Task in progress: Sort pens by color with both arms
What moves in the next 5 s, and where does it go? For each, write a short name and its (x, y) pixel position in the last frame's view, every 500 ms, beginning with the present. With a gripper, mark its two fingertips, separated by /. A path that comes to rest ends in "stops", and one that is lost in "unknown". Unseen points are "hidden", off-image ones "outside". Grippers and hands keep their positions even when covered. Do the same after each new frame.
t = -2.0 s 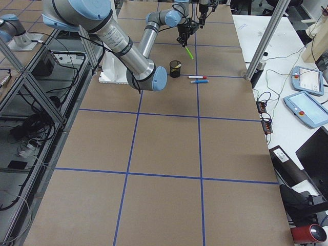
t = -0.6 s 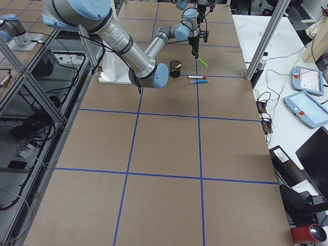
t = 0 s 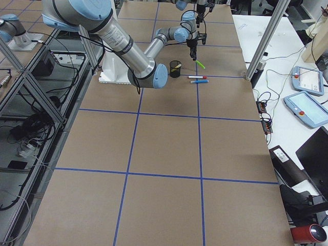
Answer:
green marker: (200, 64) (196, 69) (193, 72) stops
robot's left gripper: (200, 23)/(197, 28) (200, 23)/(197, 28) (201, 23)/(198, 28) (201, 24)/(199, 29) (197, 29)/(196, 33) (191, 40)/(189, 44) (187, 49)/(185, 54) (184, 56)/(181, 60) (182, 61)/(179, 66) stops
robot's right gripper: (195, 59)/(194, 61) (194, 60)/(194, 63) (196, 52)/(194, 59) (198, 54)/(198, 63) (199, 63)/(201, 72) (203, 71)/(205, 80) (203, 74)/(205, 84) (204, 75)/(206, 85) (204, 81)/(206, 91) (204, 84)/(207, 94) (204, 86)/(207, 96)

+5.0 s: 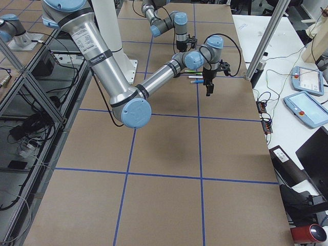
robot's left gripper: (183, 63)/(181, 67) (184, 63)/(182, 67) (182, 64)/(180, 68) (181, 64)/(179, 68) (181, 63)/(179, 67) (181, 63)/(179, 67) (181, 63)/(180, 66) (182, 64)/(180, 66) (181, 64)/(181, 65) (180, 61)/(179, 62) (182, 55)/(181, 56)

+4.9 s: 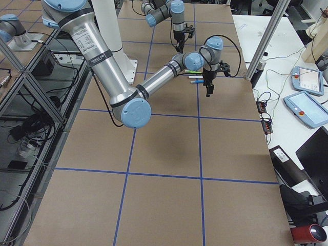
yellow marker: hidden hidden (193, 48) hidden hidden hidden hidden hidden hidden hidden (191, 59)
robot's left gripper: (181, 56)/(180, 57) (188, 49)/(188, 50) (199, 43)/(199, 44) (206, 47)/(205, 48) (205, 52)/(205, 53) (201, 57)/(201, 58) (198, 59)/(198, 60) (196, 60)/(196, 62) (195, 61)/(195, 63) (198, 54)/(198, 57) (202, 28)/(201, 33)
robot's right gripper: (205, 86)/(208, 96) (205, 86)/(208, 96) (205, 86)/(208, 96) (204, 86)/(207, 96) (204, 86)/(207, 96) (204, 85)/(207, 95) (204, 85)/(207, 95) (204, 85)/(207, 95) (203, 86)/(206, 95) (203, 85)/(207, 95) (209, 92)/(212, 104)

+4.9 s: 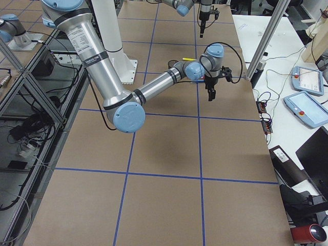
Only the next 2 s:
robot's left gripper: (201, 33)/(200, 38) (205, 15)/(202, 19) (201, 1)/(198, 4) outside outside
robot's right gripper: (207, 90)/(210, 101) (215, 104)/(220, 116) (218, 124)/(225, 138) (209, 143)/(215, 160) (198, 144)/(202, 161)

